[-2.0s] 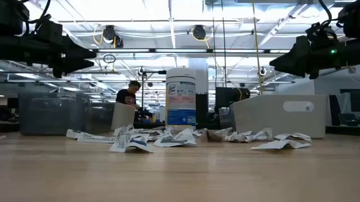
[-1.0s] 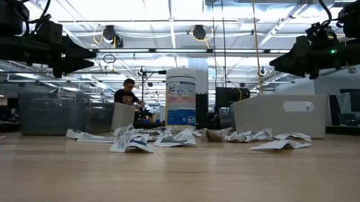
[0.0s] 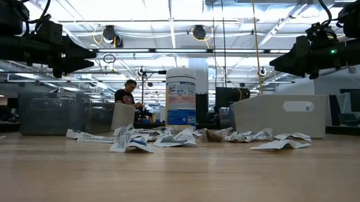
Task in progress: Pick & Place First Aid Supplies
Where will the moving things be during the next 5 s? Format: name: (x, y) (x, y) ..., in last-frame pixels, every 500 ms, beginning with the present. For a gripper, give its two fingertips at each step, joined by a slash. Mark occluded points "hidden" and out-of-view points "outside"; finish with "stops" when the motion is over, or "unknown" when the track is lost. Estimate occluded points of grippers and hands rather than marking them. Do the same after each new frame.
robot's right gripper: (272, 68)/(276, 71) (272, 68)/(276, 71) (272, 68)/(276, 71) (272, 68)/(276, 71) (272, 68)/(276, 71) (271, 67)/(276, 71) (268, 51)/(273, 55) (273, 48)/(275, 55) (305, 26)/(303, 37) (338, 10)/(331, 26) outside

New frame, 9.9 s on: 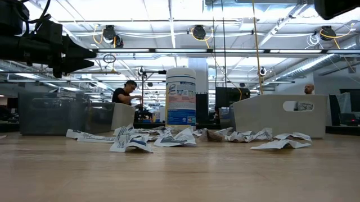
small white printed packet: hidden (339, 41) (332, 36) (289, 49) (266, 64) (252, 73) hidden hidden hidden hidden hidden
robot's right gripper: outside (356, 39)/(356, 39) (350, 39)/(350, 39) (294, 58)/(294, 58) (258, 73)/(258, 73) (251, 78)/(251, 78) (247, 107)/(247, 107) (248, 110)/(251, 109) (246, 99)/(252, 97) (273, 81)/(278, 81) (296, 64)/(299, 65)

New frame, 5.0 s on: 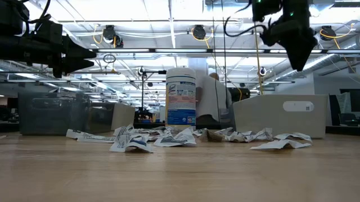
flat white packet: hidden hidden hidden hidden hidden hidden hidden (352, 53) (307, 64) (280, 78) (268, 88)
robot's right gripper: (296, 64)/(299, 65) (321, 48)/(326, 50) outside outside outside outside outside outside (321, 64)/(321, 64) (271, 82)/(271, 82) (271, 87)/(271, 87)

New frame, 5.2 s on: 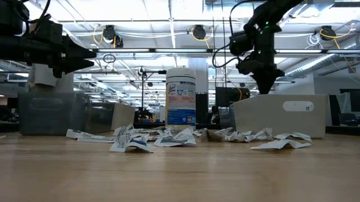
robot's right gripper: (265, 92)/(265, 92) (251, 98)/(251, 98) (254, 110)/(254, 110) (251, 110)/(255, 109) (254, 93)/(259, 92) (271, 80)/(275, 80) (312, 75)/(313, 75) outside/(359, 64) outside outside outside

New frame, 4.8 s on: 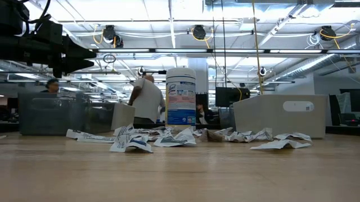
flat white packet: hidden hidden hidden hidden hidden hidden hidden (285, 86) (267, 86) (250, 86) hidden
robot's right gripper: outside outside outside outside outside outside (315, 70)/(315, 70) (277, 79)/(277, 79) (275, 83)/(275, 83) (247, 80)/(247, 80) (246, 90)/(246, 90)

